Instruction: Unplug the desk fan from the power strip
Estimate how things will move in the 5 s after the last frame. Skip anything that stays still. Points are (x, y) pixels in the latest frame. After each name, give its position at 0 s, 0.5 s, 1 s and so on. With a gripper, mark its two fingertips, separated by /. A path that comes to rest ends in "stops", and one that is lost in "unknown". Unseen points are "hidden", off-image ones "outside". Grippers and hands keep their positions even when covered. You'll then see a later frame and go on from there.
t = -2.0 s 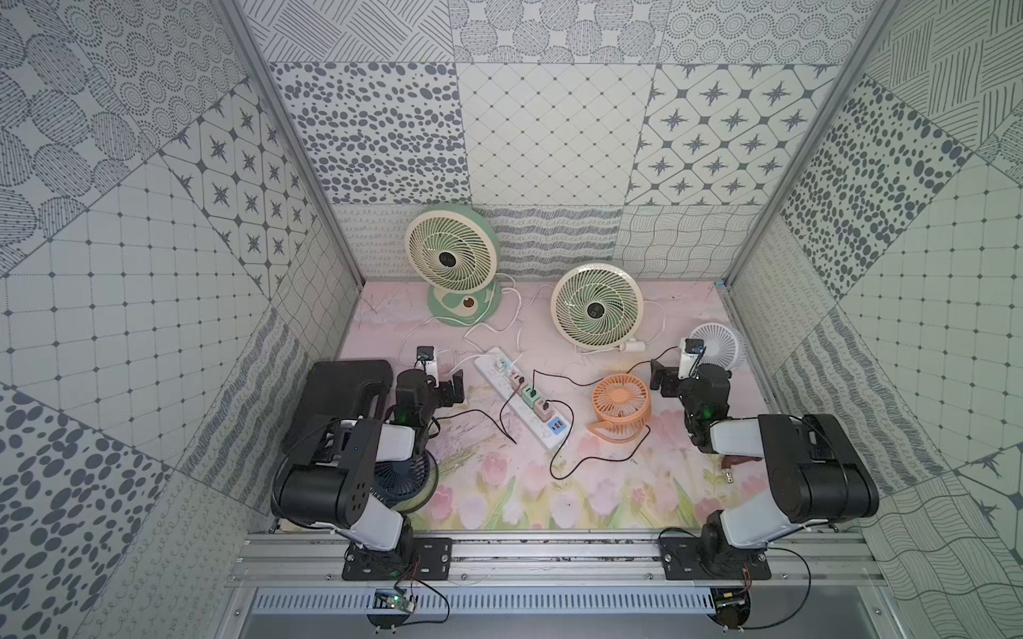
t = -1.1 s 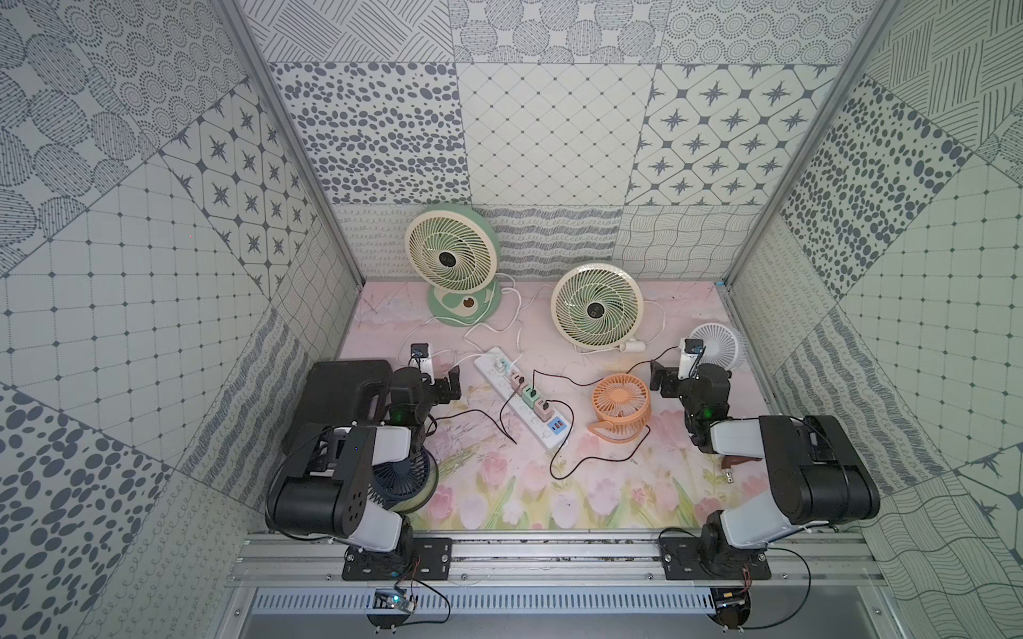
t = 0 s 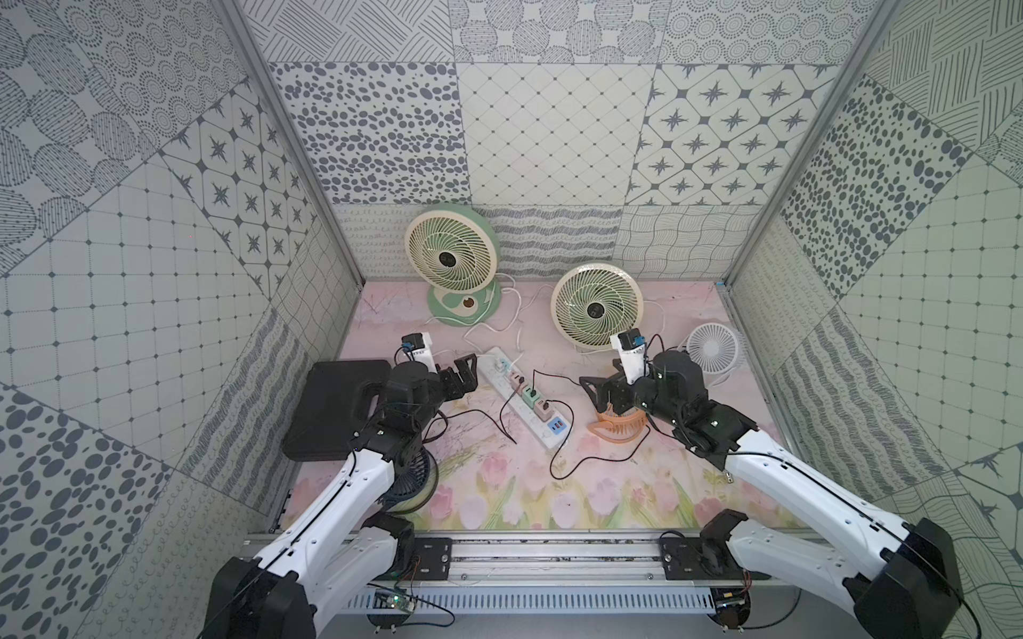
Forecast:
left gripper: (473, 355)/(476, 383) (486, 377)/(482, 398) (499, 397)/(492, 411) (519, 403)/(510, 412) (523, 403)/(515, 412) stops
right gripper: (580, 379)/(598, 409) (541, 419)/(562, 444) (539, 424)/(557, 447) (539, 422)/(555, 446) (538, 417)/(552, 439) stops

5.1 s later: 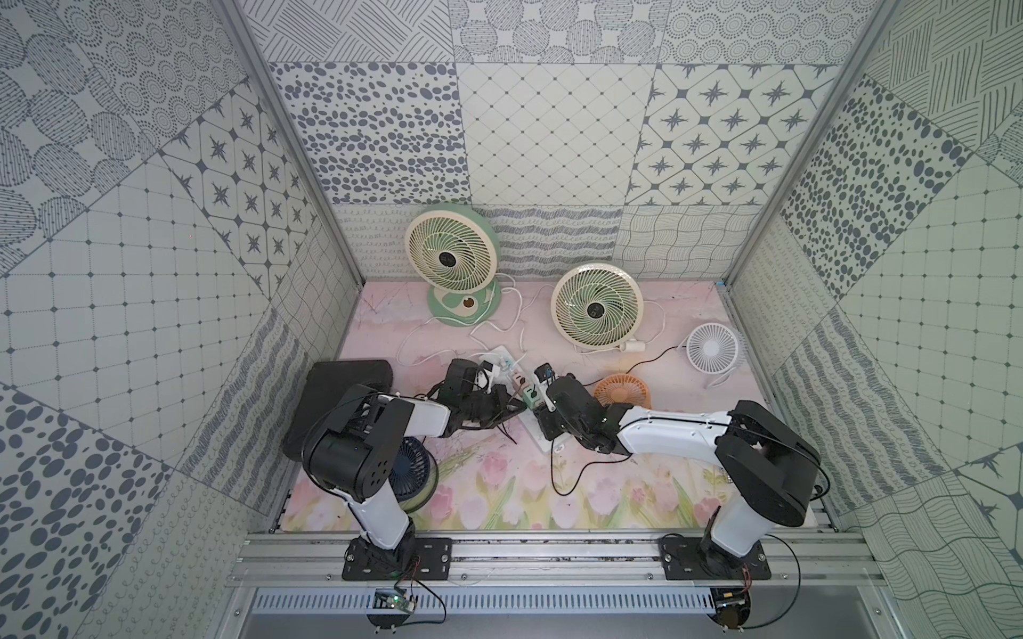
pink plug with black cord: hidden hidden hidden hidden hidden hidden (579, 430) (581, 444) (580, 453) stops
right gripper: (535, 411)/(548, 433) (535, 411)/(548, 433) (534, 412)/(547, 435) (537, 409)/(550, 433) (540, 408)/(551, 433) (549, 408)/(562, 434) (571, 425)/(588, 447) (573, 443)/(591, 462) (571, 451)/(589, 468) (559, 429)/(580, 453) (537, 413)/(555, 437)

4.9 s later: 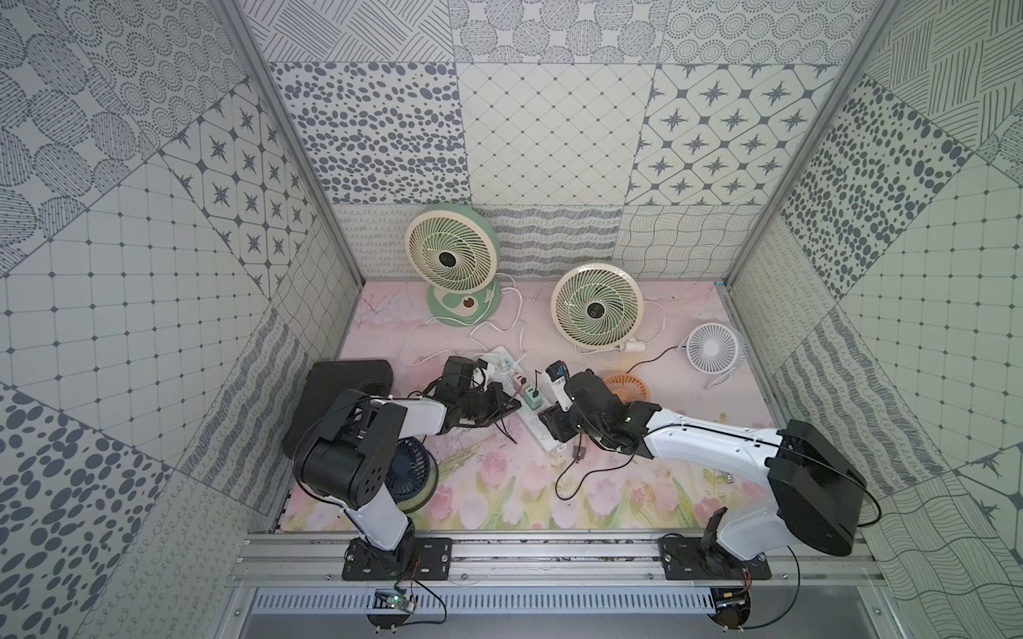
right gripper: (539, 415)/(558, 439) (531, 405)/(546, 428) (526, 399)/(539, 422) (526, 399)/(539, 422) (526, 398)/(539, 420) (526, 398)/(537, 421) (523, 399)/(536, 423) stops

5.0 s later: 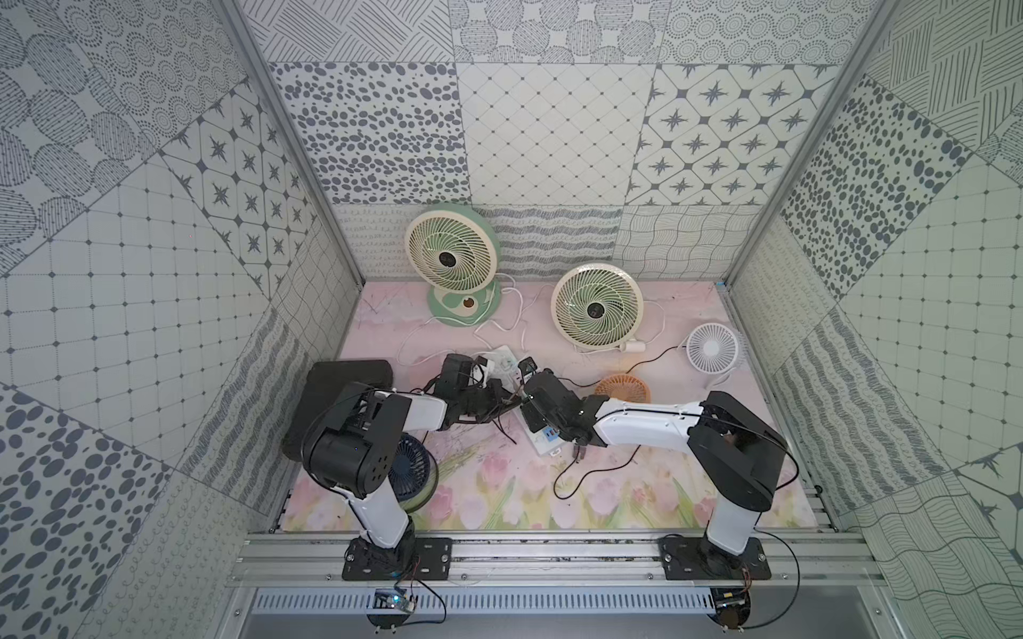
right gripper: (519, 404)/(532, 427) (521, 402)/(533, 425) (523, 400)/(535, 423) (530, 393)/(540, 416) (556, 366)/(566, 390) (560, 371)/(570, 392) (549, 380)/(562, 400) (535, 386)/(549, 406) (521, 392)/(536, 413) (517, 392)/(530, 413) (515, 392)/(525, 412)

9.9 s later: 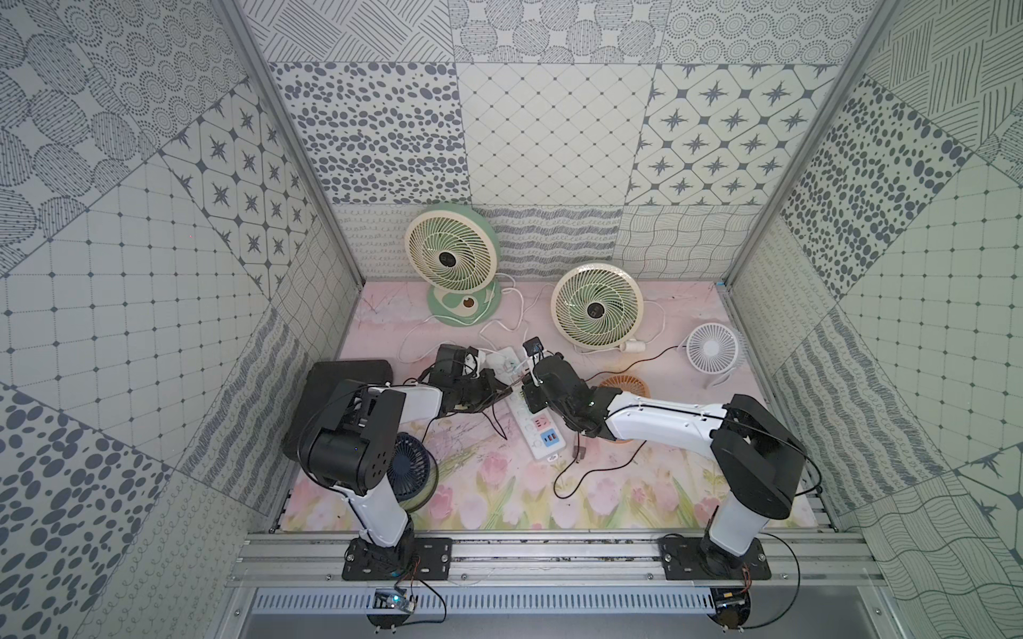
pink plug with black cord: (526, 388) (516, 406) (494, 446) (483, 443) (465, 438) stops
right gripper: (521, 387)/(532, 409) (511, 406)/(532, 428) (489, 446)/(515, 462) (487, 440)/(514, 456) (496, 414)/(519, 433) (508, 377)/(522, 400) stops

